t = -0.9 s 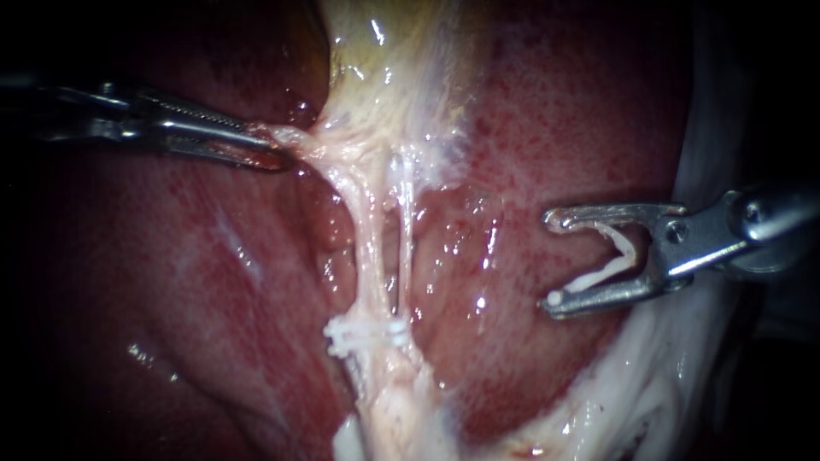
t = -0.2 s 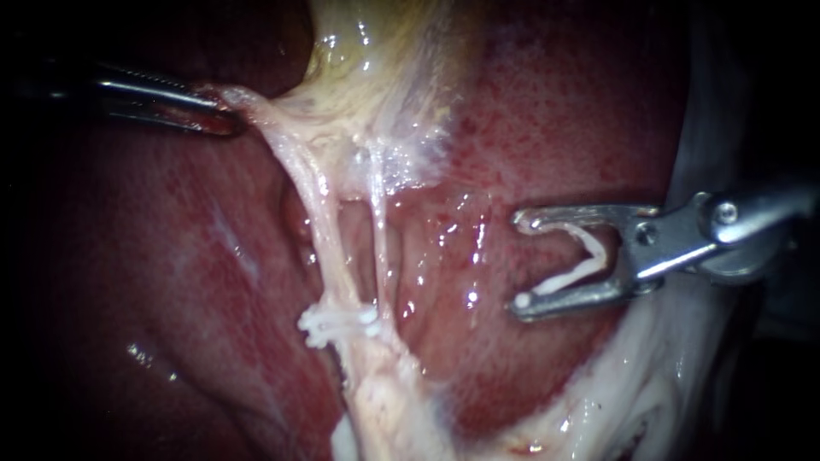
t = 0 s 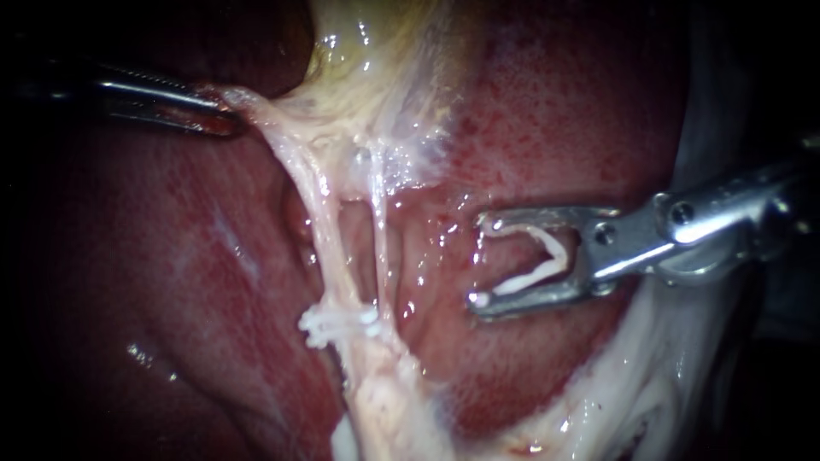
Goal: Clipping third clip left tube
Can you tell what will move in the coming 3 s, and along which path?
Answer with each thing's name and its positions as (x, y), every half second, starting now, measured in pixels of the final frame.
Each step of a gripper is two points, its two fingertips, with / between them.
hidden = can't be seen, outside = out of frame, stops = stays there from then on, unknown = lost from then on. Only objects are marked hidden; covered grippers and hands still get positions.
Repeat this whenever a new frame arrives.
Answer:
white surgical clip: (523, 261) (432, 271) (377, 275) (369, 278) (332, 278) (312, 265) (302, 257)
right gripper: (479, 222)/(470, 307) (396, 236)/(381, 314) (347, 243)/(325, 315) (337, 250)/(320, 317) (294, 252)/(280, 315) (273, 237)/(256, 301) (254, 252)/(249, 278)

